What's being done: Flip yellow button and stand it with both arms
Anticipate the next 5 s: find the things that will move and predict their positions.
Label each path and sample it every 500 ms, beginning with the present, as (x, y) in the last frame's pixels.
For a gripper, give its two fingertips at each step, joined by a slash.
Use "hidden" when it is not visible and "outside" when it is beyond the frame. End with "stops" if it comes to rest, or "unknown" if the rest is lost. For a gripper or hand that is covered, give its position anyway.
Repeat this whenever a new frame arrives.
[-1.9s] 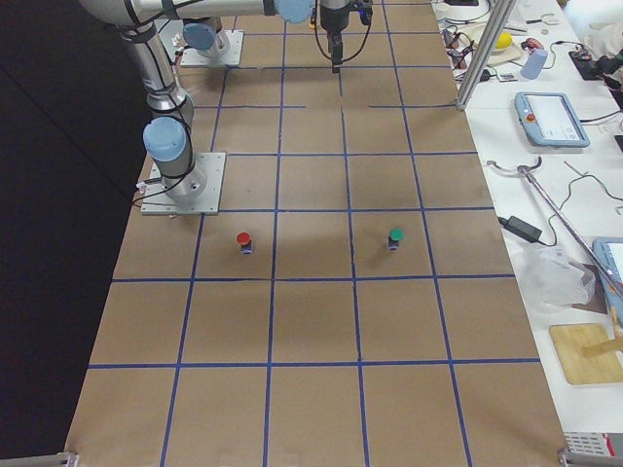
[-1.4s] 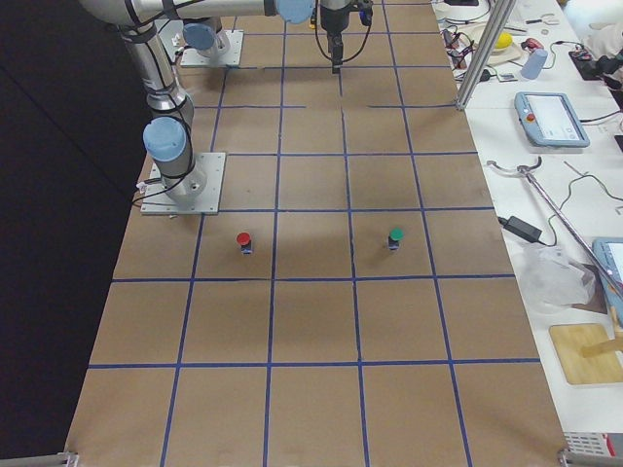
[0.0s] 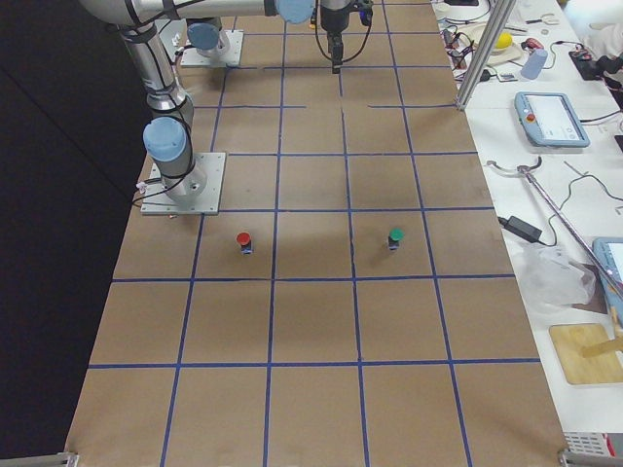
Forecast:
robot's left gripper: outside outside outside outside outside/(313, 8) (311, 2)/(314, 12) (310, 5)/(312, 15) (310, 10)/(311, 17) stops

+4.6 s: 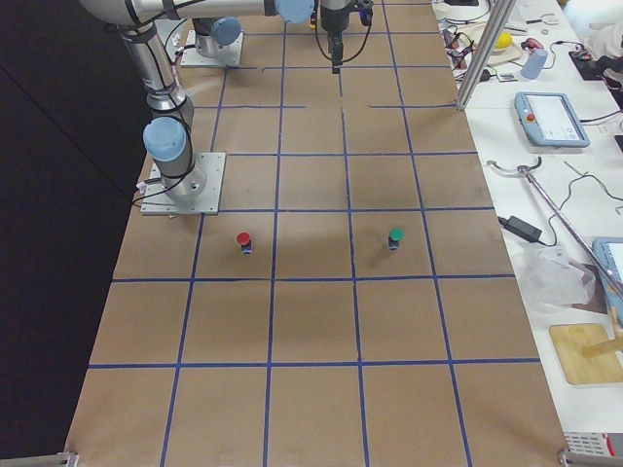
robot's left gripper: (311, 12)/(313, 18) (312, 13)/(313, 17) (314, 6)/(315, 11) outside/(330, 1) (339, 10)/(344, 10) (345, 9)/(354, 6) (345, 1)/outside outside outside stops
robot's right gripper: (333, 55)/(336, 73) (333, 54)/(337, 73) (333, 54)/(337, 73) (333, 54)/(336, 73) (335, 55)/(338, 74) (339, 59)/(338, 81) (334, 47)/(322, 75) (345, 5)/(323, 32) outside/(335, 13) outside/(334, 11) outside/(336, 7)

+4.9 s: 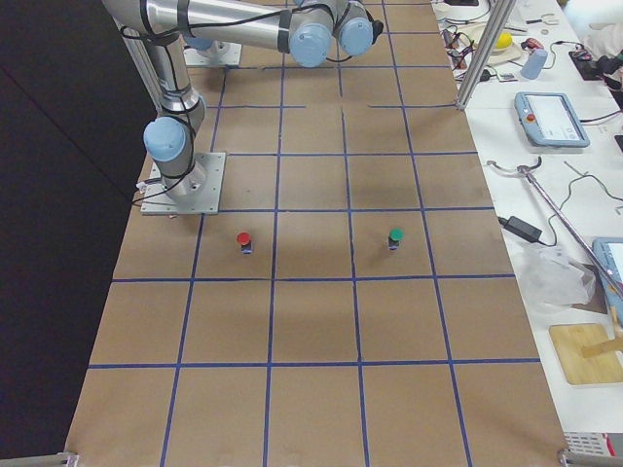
yellow push button: hidden hidden hidden hidden hidden hidden hidden (314, 168) (316, 196) (317, 227) (317, 233)
robot's right gripper: outside/(335, 8) outside/(342, 2) outside/(343, 2) outside/(346, 3) (358, 22)/(350, 32) (343, 65)/(337, 75) (326, 104)/(324, 115) (320, 148)/(319, 157) (313, 195)/(314, 203) (318, 221)/(321, 230) (315, 232)/(319, 241)

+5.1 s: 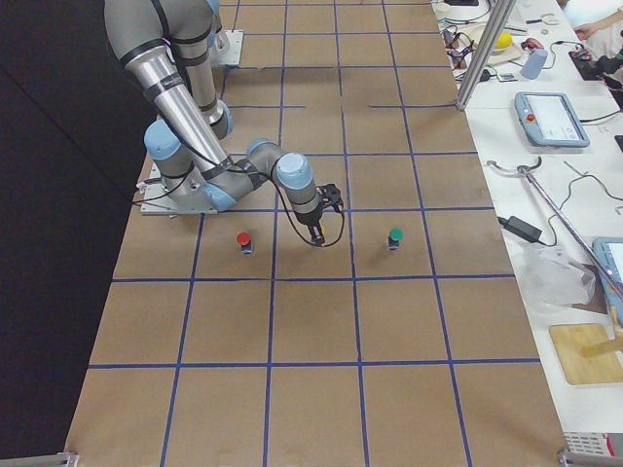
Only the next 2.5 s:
robot's right gripper: (315, 232)/(318, 241) (310, 216)/(319, 240) (321, 182)/(332, 209) (334, 115)/(339, 142) (331, 67)/(332, 88) (331, 61)/(330, 79)

